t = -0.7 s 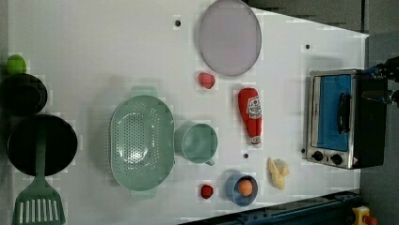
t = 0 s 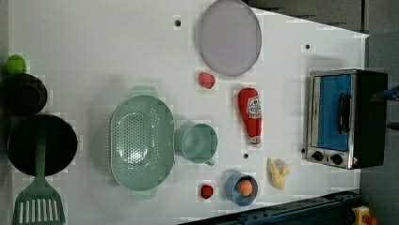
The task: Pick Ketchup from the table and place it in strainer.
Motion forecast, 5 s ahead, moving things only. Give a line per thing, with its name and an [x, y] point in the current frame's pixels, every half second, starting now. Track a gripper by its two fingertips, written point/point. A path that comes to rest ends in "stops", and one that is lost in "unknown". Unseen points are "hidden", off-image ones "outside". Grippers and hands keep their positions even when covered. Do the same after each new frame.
red ketchup bottle: [251, 114] [251, 114] [251, 114] [251, 114] [251, 114] [249, 115] [263, 119] [303, 117] [274, 128] [197, 145] [171, 145]
robot gripper: [371, 99]/[387, 126] [336, 102]/[350, 121] [301, 106]/[313, 117] [266, 109]/[276, 112] [248, 112]/[259, 114] [240, 118]/[254, 119] [254, 122]/[266, 123] [290, 118]/[303, 119] [259, 128]/[271, 129] [181, 146]/[192, 149] [171, 138]/[182, 140]

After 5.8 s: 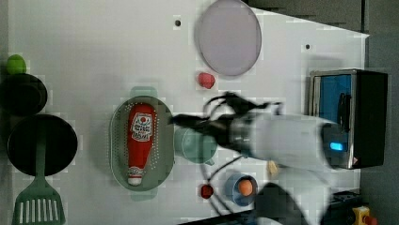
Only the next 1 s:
robot gripper: [170, 119]/[181, 122] [264, 111]/[275, 127] [359, 103]/[369, 133]

